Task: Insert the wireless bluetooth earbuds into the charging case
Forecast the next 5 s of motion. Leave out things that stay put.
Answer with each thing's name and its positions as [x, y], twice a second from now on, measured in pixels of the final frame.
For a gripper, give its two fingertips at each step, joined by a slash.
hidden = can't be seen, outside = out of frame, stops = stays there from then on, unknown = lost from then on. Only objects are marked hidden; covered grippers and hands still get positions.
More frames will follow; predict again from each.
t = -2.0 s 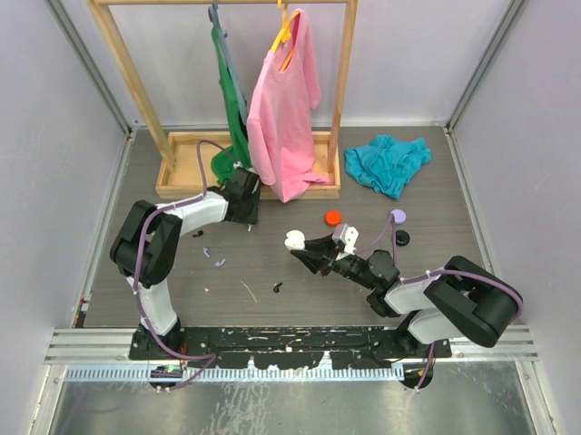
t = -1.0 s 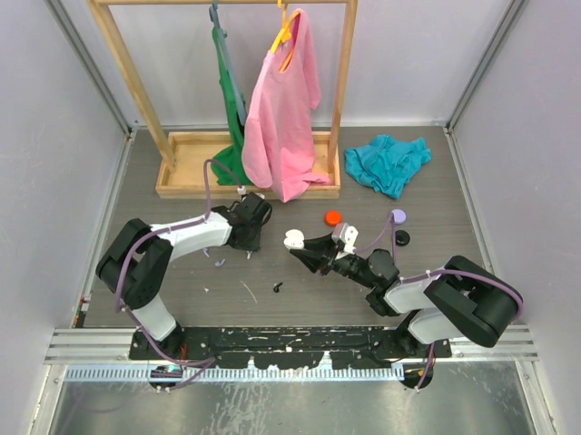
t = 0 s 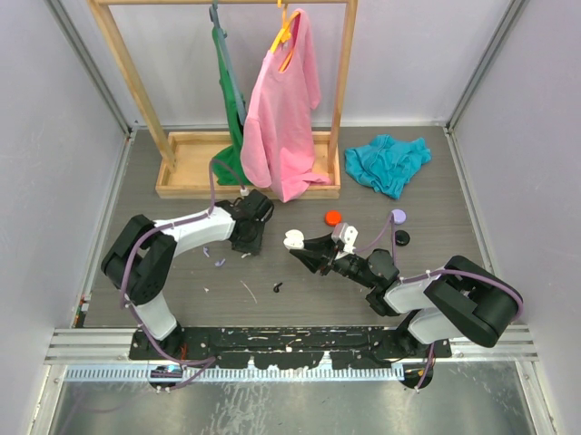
robot's left gripper: [246, 252]/[255, 253] [246, 256]/[255, 257] [247, 250]/[257, 252] [245, 253]/[254, 255] [248, 254]/[252, 255] [245, 244]/[250, 244] [253, 237]/[257, 236] [270, 235]/[274, 234] [282, 233]/[286, 232] [285, 235]/[288, 234] [287, 238]/[291, 237]

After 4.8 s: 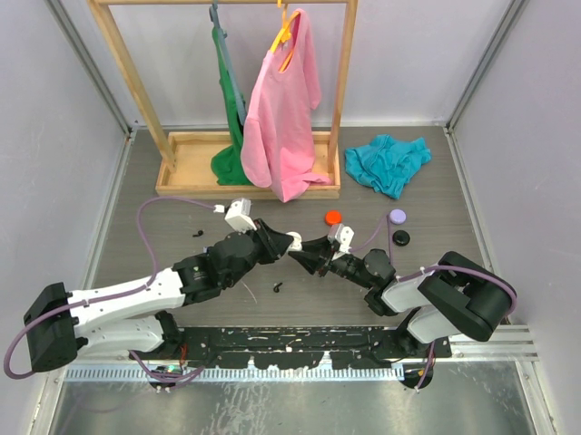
white charging case: [292, 242] [292, 241] [291, 242] [287, 244] [284, 247] [287, 246] [305, 237] [318, 228] stops
robot's left gripper: [287, 237]/[290, 236] [283, 238]/[291, 236] [263, 234]/[284, 233] [266, 229]/[284, 233] [286, 234]/[297, 237] [287, 237]/[294, 241] [231, 225]/[257, 232] [178, 224]/[214, 232] [163, 225]/[200, 231] [156, 228]/[193, 232] [154, 229]/[192, 233]
robot's right gripper: [289, 251]/[293, 244] [289, 251]/[293, 243] [289, 251]/[292, 244] [284, 253]/[287, 244] [281, 256]/[283, 247] [283, 256]/[285, 248] [307, 240]/[312, 236] [316, 234]/[322, 234] [316, 229]/[333, 231] [353, 226]/[378, 232] [396, 228]/[422, 240]

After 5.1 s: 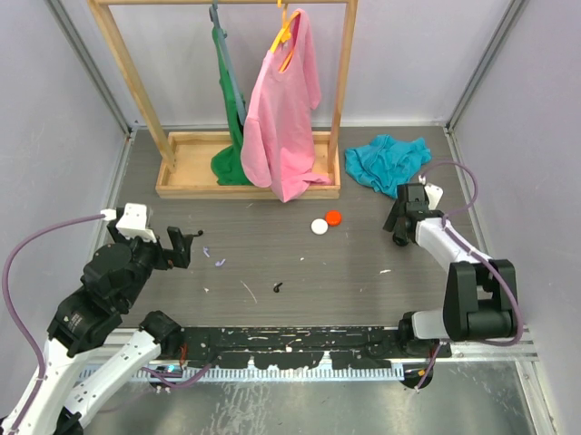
black charging case: [401, 237] [401, 237] [399, 238] hidden [290, 231] [270, 241] [264, 244] [262, 242] [259, 239] [261, 240] [273, 249]
robot's left gripper: [154, 229]/[192, 233] [153, 230]/[190, 233] [162, 230]/[198, 235] [188, 233]/[220, 236] [217, 234]/[244, 233] [240, 237]/[258, 234] [254, 237]/[264, 235] [261, 240]/[266, 240] [256, 234]/[261, 235] [261, 236]/[265, 239] [274, 244]/[276, 249]
robot's right gripper: [396, 231]/[421, 241] [393, 236]/[410, 244] [377, 236]/[394, 242] [327, 230]/[344, 228] [284, 237]/[299, 225] [264, 248]/[276, 233] [257, 252]/[268, 235] [257, 253]/[268, 236] [262, 252]/[276, 230] [278, 255]/[286, 231] [276, 270]/[278, 245]

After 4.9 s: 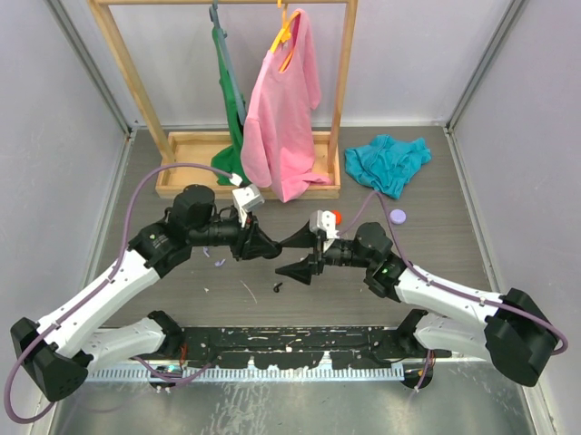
black charging case: [272, 249] [278, 250] [280, 252] [283, 253] [283, 253] [283, 253] [282, 251] [289, 245] [300, 237] [311, 233] [312, 232]
robot's left gripper: [273, 244]/[275, 249] [278, 244]/[280, 250] [279, 245]/[281, 251] [282, 244]/[283, 250] [283, 242]/[285, 252] [276, 233]/[285, 253] [265, 222]/[279, 239] [255, 219]/[274, 233] [255, 258]/[276, 264] [261, 281]/[283, 291] [260, 279]/[282, 290]
robot's right gripper: [276, 269]/[279, 244] [276, 265]/[277, 248] [277, 264]/[278, 250] [280, 262]/[280, 251] [281, 261]/[281, 252] [281, 261]/[282, 253] [281, 262]/[282, 253] [284, 256]/[286, 248] [299, 247]/[303, 241] [308, 241]/[313, 236] [309, 239]/[314, 235]

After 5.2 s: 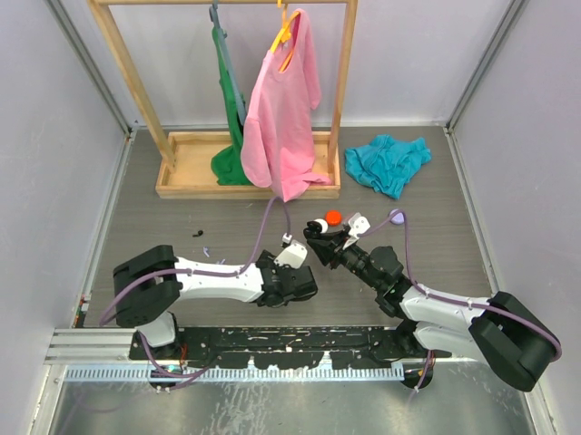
black charging case: [312, 231] [312, 231] [312, 231] [312, 231] [312, 231] [311, 232] [309, 235] [305, 240] [300, 246] stops
robot's left gripper: [256, 276]/[278, 287] [234, 268]/[257, 276] [247, 269]/[269, 275] [257, 275]/[269, 279] [261, 275]/[269, 278] [264, 276]/[268, 278] [264, 256]/[269, 257] [271, 236]/[275, 237] [288, 236]/[292, 237] [298, 241]/[303, 243] [295, 237]/[299, 239]
robot's right gripper: [309, 239]/[314, 235] [309, 239]/[314, 235] [309, 240]/[314, 235] [309, 240]/[314, 235] [309, 240]/[314, 235] [309, 240]/[314, 235] [306, 242]/[311, 236] [301, 250]/[306, 243] [298, 257]/[301, 249] stops

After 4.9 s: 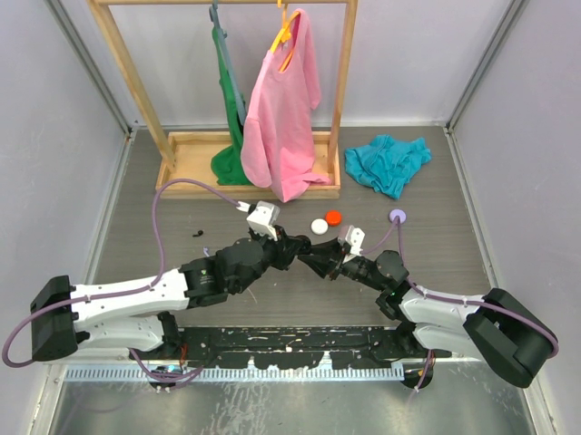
robot's left gripper: [296, 238]/[300, 239] [296, 238]/[300, 239] [297, 239]/[301, 241] [296, 241]/[301, 243] [291, 240]/[305, 244] [262, 237]/[285, 241] [207, 229]/[228, 224] [193, 237]/[212, 231] [195, 233]/[212, 227] [197, 237]/[209, 234] [196, 234]/[205, 231]

